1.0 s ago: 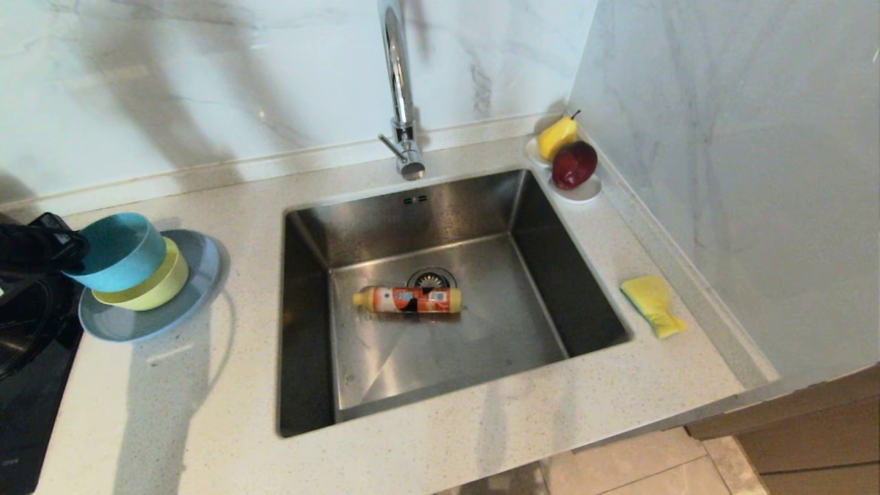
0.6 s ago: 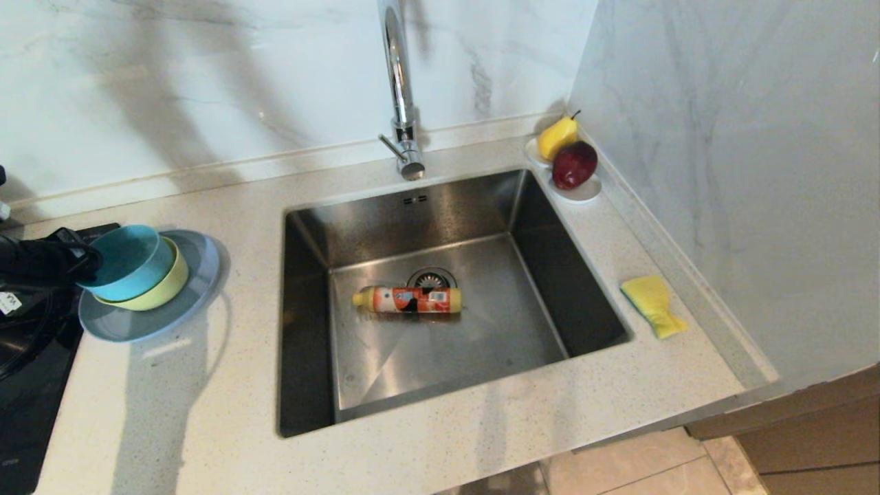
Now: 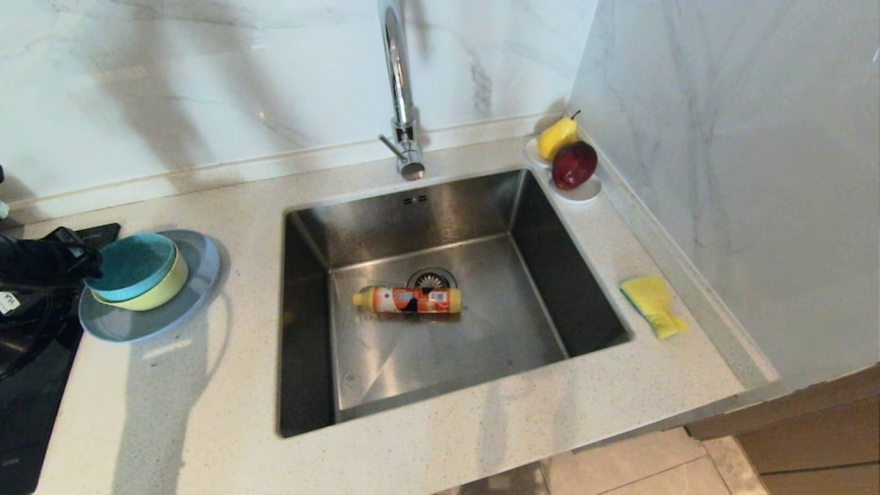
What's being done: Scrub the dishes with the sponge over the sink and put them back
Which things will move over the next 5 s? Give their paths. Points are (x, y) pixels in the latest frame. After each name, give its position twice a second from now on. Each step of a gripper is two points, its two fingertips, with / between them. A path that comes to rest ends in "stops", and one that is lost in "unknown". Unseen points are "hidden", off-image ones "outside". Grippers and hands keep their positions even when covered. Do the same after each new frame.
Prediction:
robot's left gripper: (78, 285)/(94, 275) (44, 271)/(93, 237) (94, 221)/(96, 220) (142, 206)/(143, 206) (66, 231)/(68, 231) (12, 431)/(13, 431) outside outside stops

